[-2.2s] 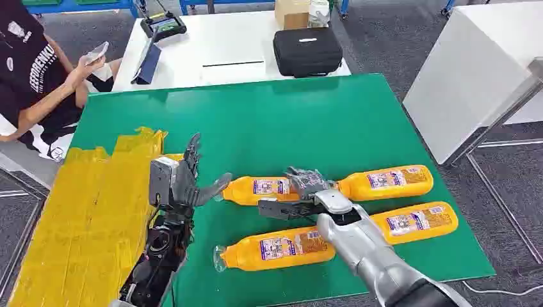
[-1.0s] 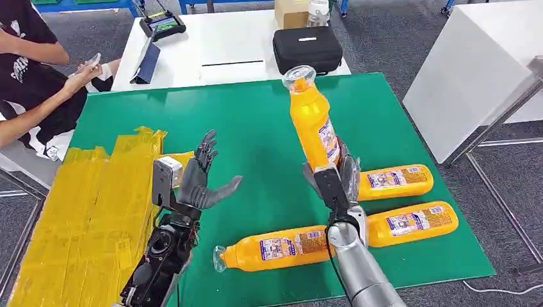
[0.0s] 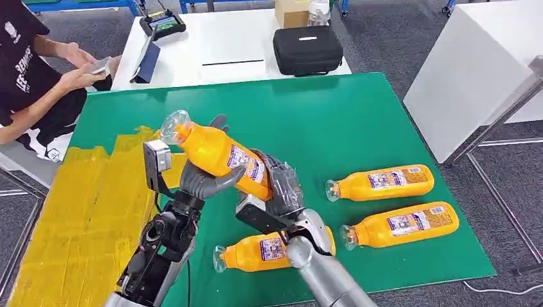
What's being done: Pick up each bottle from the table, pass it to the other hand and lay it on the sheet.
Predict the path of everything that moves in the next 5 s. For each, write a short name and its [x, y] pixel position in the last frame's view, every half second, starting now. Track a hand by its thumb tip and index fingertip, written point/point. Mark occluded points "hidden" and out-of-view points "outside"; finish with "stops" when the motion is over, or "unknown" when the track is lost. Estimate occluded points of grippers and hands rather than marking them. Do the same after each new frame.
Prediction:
orange bottle: [224, 158] [218, 161] [214, 164] [213, 164] [189, 156] [150, 155] [136, 173] [140, 173] [145, 172] [148, 171] [149, 168]
left robot hand: [243, 169]/[225, 117] [240, 170]/[231, 128] [238, 171]/[234, 139] [238, 171]/[231, 146] [211, 165]/[196, 136] [170, 164]/[147, 131] [163, 176]/[150, 147] [164, 177]/[153, 150] [166, 179]/[156, 154] [162, 175]/[151, 147] [156, 168]/[141, 133]
right robot hand: [246, 192]/[252, 151] [240, 195]/[246, 154] [237, 197]/[242, 157] [234, 202]/[240, 156] [250, 203]/[268, 148] [282, 196]/[319, 138] [289, 192]/[337, 137] [285, 211]/[312, 154] [281, 231]/[287, 172] [284, 253]/[274, 199] [293, 278]/[270, 232]
human hand on the left: [89, 66]/[106, 75] [89, 66]/[108, 74] [91, 70]/[109, 76] [91, 84]/[102, 87] [83, 93]/[91, 98] [81, 89]/[89, 95] [81, 89]/[89, 95] [80, 90]/[89, 95] [80, 90]/[88, 96] [75, 89]/[83, 97] [68, 87]/[75, 98]
human hand on the right: [90, 61]/[99, 62] [90, 63]/[100, 62] [91, 63]/[101, 61] [92, 63]/[102, 59] [91, 62]/[100, 59] [90, 60]/[99, 56] [89, 55]/[98, 51] [92, 53]/[98, 49] [95, 51]/[98, 48] stops

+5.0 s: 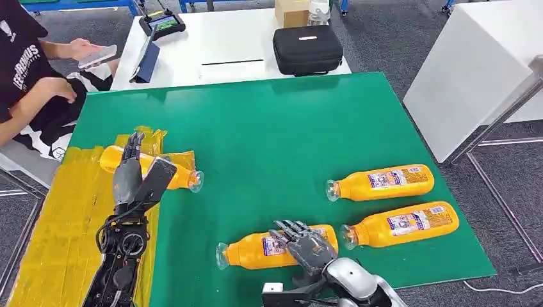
orange bottle: [149, 168] [149, 169] [159, 70] [165, 72] [160, 74] [155, 76] stops
orange bottle: [279, 248] [278, 249] [278, 248] [286, 243] [307, 206] [328, 169] [298, 162] [245, 174] [241, 178] [238, 182] [239, 183]
left robot hand: [156, 168]/[141, 133] [156, 168]/[139, 133] [156, 168]/[138, 132] [160, 170]/[141, 134] [189, 175]/[170, 132] [219, 180]/[200, 130] [240, 184]/[221, 127] [251, 186]/[235, 127] [250, 182]/[239, 142] [249, 179]/[243, 154] [249, 179]/[243, 156]
right robot hand: [293, 278]/[270, 232] [290, 271]/[273, 226] [288, 266]/[276, 229] [294, 263]/[285, 223] [302, 229]/[315, 196] [311, 194]/[346, 169] [288, 190]/[318, 160] [251, 203]/[264, 164] [245, 208]/[260, 169] [240, 212]/[257, 173] [239, 212]/[258, 169]
human hand on the left: [68, 87]/[75, 98] [120, 142]/[120, 159] [142, 84]/[165, 95] [148, 92]/[178, 101] [147, 94]/[176, 103] [146, 96]/[175, 105] [146, 97]/[174, 106] [146, 97]/[174, 106] [146, 97]/[174, 106] [146, 98]/[174, 106] [139, 98]/[164, 107]
human hand on the right: [98, 48]/[101, 47] [93, 48]/[103, 47] [70, 33]/[102, 38] [71, 30]/[99, 32] [75, 34]/[100, 31] [78, 39]/[101, 30] [78, 39]/[101, 29] [75, 36]/[101, 28] [75, 36]/[101, 28] [73, 33]/[100, 27] [64, 24]/[96, 22]

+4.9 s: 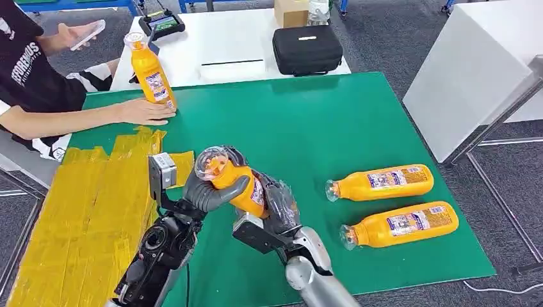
orange bottle: [238, 182] [240, 184] [216, 176] [182, 162] [168, 166] [157, 174] [145, 182] [141, 183] [140, 181] [130, 145] [121, 109]
left robot hand: [249, 179]/[243, 155] [250, 180]/[245, 159] [227, 159]/[214, 142] [193, 142]/[180, 132] [187, 150]/[176, 138] [189, 167]/[183, 148] [192, 183]/[189, 158] [193, 189]/[190, 159] [192, 187]/[187, 155] [195, 181]/[176, 141] [198, 176]/[165, 127]
right robot hand: [240, 212]/[258, 174] [235, 213]/[259, 150] [241, 204]/[264, 147] [249, 200]/[278, 142] [253, 198]/[285, 141] [257, 197]/[291, 139] [260, 196]/[296, 138] [261, 195]/[297, 137] [260, 195]/[294, 137] [284, 198]/[307, 143] [309, 201]/[320, 148]
human hand on the left: [146, 98]/[174, 108] [112, 95]/[126, 104] [89, 108]/[95, 112] [78, 119]/[86, 120] [71, 128]/[77, 133] [64, 133]/[68, 150] [58, 138]/[58, 166] [76, 147]/[72, 177] [110, 158]/[103, 186] [111, 137]/[114, 158] [112, 116]/[125, 131]
human hand on the right: [64, 25]/[97, 25] [64, 19]/[93, 13] [58, 19]/[79, 19] [14, 4]/[28, 1] [14, 4]/[28, 4] [26, 8]/[44, 10] [38, 11]/[61, 16] [43, 13]/[68, 19] [44, 14]/[70, 20] [48, 14]/[77, 16] [51, 14]/[84, 11]

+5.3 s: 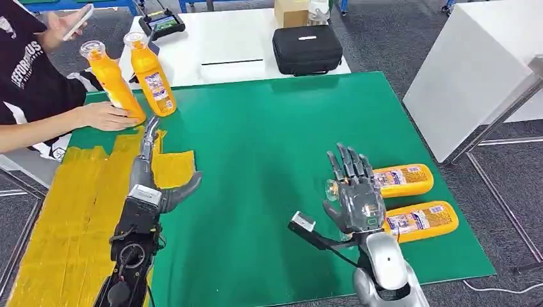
orange bottle: [383, 183] [383, 183] [383, 183] [383, 183] [383, 183] [384, 183] [386, 182] [385, 173] [384, 156] [383, 139] [371, 134]
left robot hand: [200, 173]/[158, 118] [205, 175]/[163, 119] [210, 176]/[170, 120] [213, 173]/[175, 119] [214, 172]/[177, 119] [217, 171]/[180, 120] [220, 171]/[184, 121] [221, 172]/[186, 122] [223, 172]/[187, 123] [224, 173]/[189, 124] [236, 178]/[204, 124]
right robot hand: [325, 203]/[329, 152] [367, 204]/[372, 155] [406, 202]/[412, 153] [414, 199]/[418, 151] [396, 195]/[397, 158] [387, 195]/[386, 165] [385, 196]/[386, 167] [379, 188]/[390, 162] [369, 171]/[397, 153] [359, 153]/[403, 144] [341, 149]/[389, 142]
human hand on the left: [112, 103]/[132, 113] [99, 98]/[114, 107] [85, 93]/[92, 100] [83, 96]/[88, 102] [83, 97]/[89, 103] [85, 99]/[91, 104] [86, 98]/[92, 102] [86, 93]/[93, 98] [86, 88]/[96, 94] [86, 84]/[98, 90] [87, 83]/[99, 89]
human hand on the right: [53, 14]/[88, 8] [66, 21]/[94, 15] [79, 28]/[99, 22] [83, 30]/[103, 25] [76, 26]/[103, 25] [73, 26]/[104, 27] [72, 26]/[104, 27] [72, 25]/[104, 28] [75, 27]/[107, 31] stops

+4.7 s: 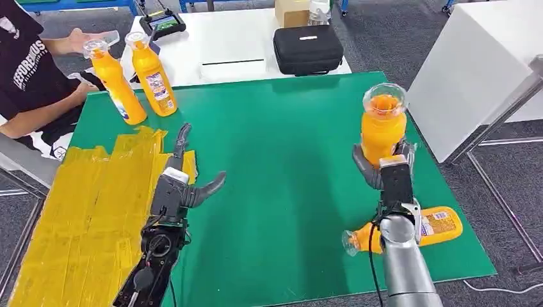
orange bottle: [383, 133] [366, 135] [298, 141] [262, 150] [230, 165] [232, 168] [232, 171] [206, 166] [178, 168] [169, 176] [164, 184]
left robot hand: [225, 173]/[189, 124] [242, 181]/[211, 124] [255, 186]/[234, 119] [255, 184]/[234, 117] [254, 182]/[233, 118] [256, 186]/[241, 138] [256, 187]/[244, 148] [230, 173]/[210, 143] [203, 174]/[196, 145] [195, 184]/[199, 153] [194, 190]/[196, 161]
right robot hand: [356, 148]/[406, 141] [333, 149]/[380, 142] [276, 162]/[319, 144] [247, 176]/[285, 151] [226, 198]/[252, 161] [228, 201]/[253, 164] [229, 205]/[253, 165] [257, 194]/[288, 142] [286, 188]/[324, 130] [293, 193]/[329, 135] [293, 196]/[325, 138]
human hand on the right: [80, 30]/[110, 35] [78, 27]/[109, 32] [77, 27]/[107, 32] [77, 28]/[107, 33] [77, 29]/[107, 33] [77, 29]/[107, 33] [77, 29]/[107, 33] [75, 27]/[106, 31] [71, 27]/[103, 30] [68, 26]/[100, 27] [64, 24]/[98, 22]

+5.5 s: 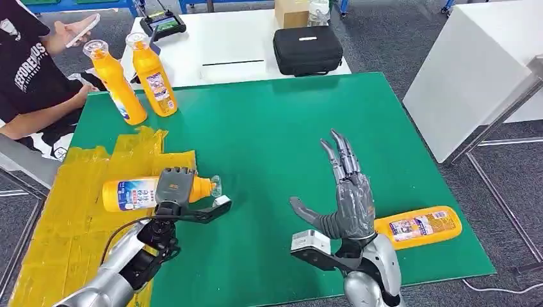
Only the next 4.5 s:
orange bottle: [160, 192] [154, 189] [158, 175] [146, 176] [115, 157] [79, 109] [77, 105] [76, 102] [76, 103] [81, 98]
orange bottle: [406, 231] [406, 231] [406, 231] [406, 231] [406, 231] [406, 231] [403, 226] [400, 220] [391, 217] [350, 203]
left robot hand: [193, 196]/[193, 170] [187, 193]/[186, 165] [182, 187]/[176, 148] [185, 188]/[177, 139] [191, 193]/[178, 140] [192, 195]/[178, 143] [194, 193]/[181, 142] [196, 192]/[184, 141] [203, 189]/[192, 137] [209, 193]/[199, 140]
right robot hand: [292, 199]/[322, 141] [290, 200]/[319, 142] [295, 203]/[316, 143] [314, 214]/[317, 157] [355, 233]/[348, 183] [422, 242]/[418, 203] [424, 238]/[420, 200] [427, 235]/[421, 197] [419, 232]/[414, 198] [379, 223]/[376, 187]
human hand on the left: [87, 84]/[99, 89] [87, 85]/[99, 89] [102, 107]/[101, 124] [124, 142]/[118, 167] [100, 136]/[104, 161] [70, 116]/[93, 136] [72, 117]/[93, 133] [75, 118]/[92, 130] [74, 120]/[91, 131] [73, 107]/[76, 126]
human hand on the right: [60, 22]/[95, 17] [58, 21]/[93, 15] [53, 15]/[85, 15] [44, 11]/[72, 17] [44, 9]/[72, 15] [44, 8]/[74, 13] [44, 11]/[71, 14] [43, 13]/[69, 14] [41, 15]/[66, 14] [12, 3]/[25, 0]

